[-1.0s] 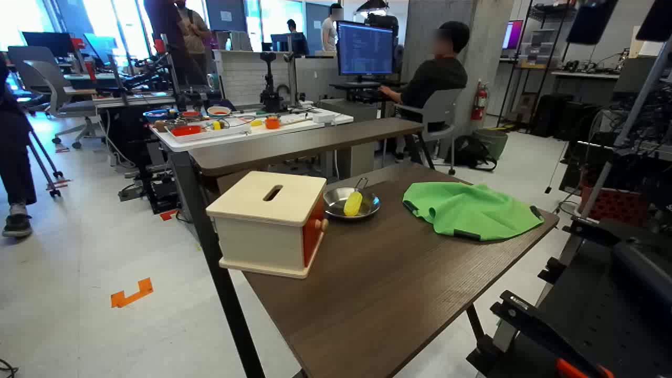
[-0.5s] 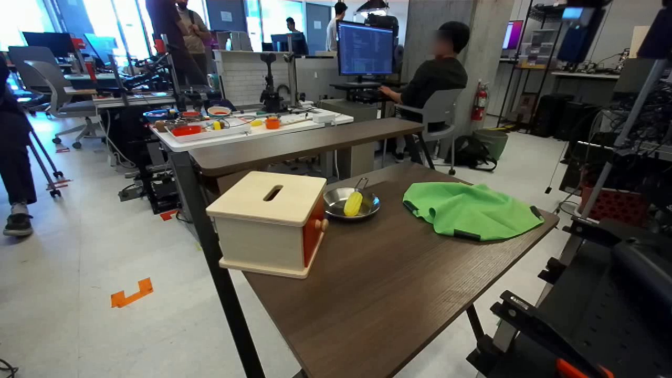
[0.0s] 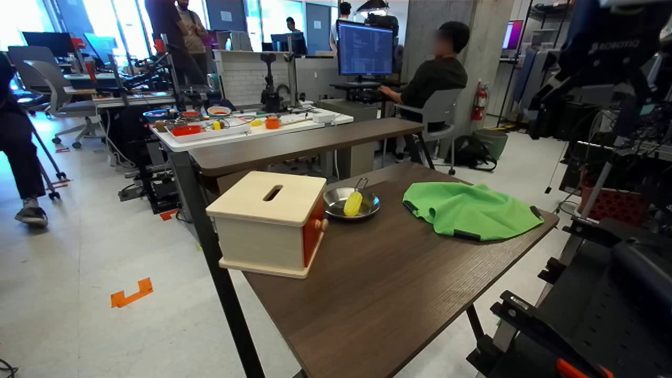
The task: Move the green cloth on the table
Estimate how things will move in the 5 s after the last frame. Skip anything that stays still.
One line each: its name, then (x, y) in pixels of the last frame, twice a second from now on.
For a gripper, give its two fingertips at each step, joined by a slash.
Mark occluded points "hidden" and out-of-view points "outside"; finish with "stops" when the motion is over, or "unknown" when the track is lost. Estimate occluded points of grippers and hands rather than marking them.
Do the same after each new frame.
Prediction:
green cloth: (472, 210) (472, 210) (472, 210) (472, 210) (472, 210) (471, 211) (468, 213) (457, 220) (450, 226) (448, 228) (447, 230)
gripper: (618, 132)/(537, 136) (584, 167)/(518, 166) (529, 175)/(483, 167) (511, 192)/(473, 178) (504, 211)/(470, 193) (479, 210)/(448, 189) (465, 218)/(433, 197) (451, 228)/(415, 208) (446, 238)/(406, 222) (435, 238)/(391, 227) (420, 238)/(373, 234)

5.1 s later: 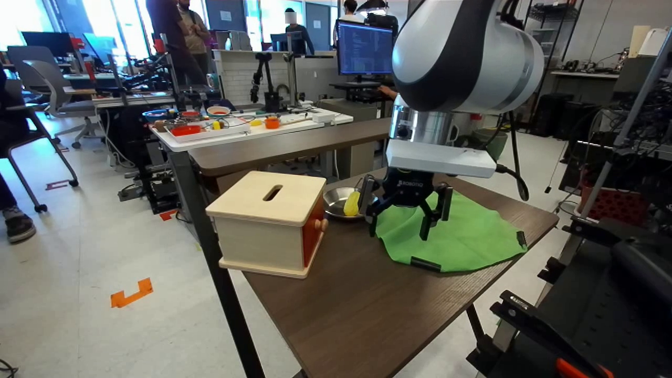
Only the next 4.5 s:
green cloth: (446, 230) (446, 230) (446, 230) (444, 230) (436, 232) (431, 240) (425, 248) (416, 256) (406, 265) (399, 272)
gripper: (421, 238)/(374, 235) (476, 227)/(430, 232) (489, 225)/(444, 228) (476, 225)/(433, 227) (458, 227)/(415, 228) (432, 239)/(387, 243) (415, 255)/(369, 260) (386, 266)/(337, 278) (375, 275)/(325, 289) (392, 260)/(340, 272)

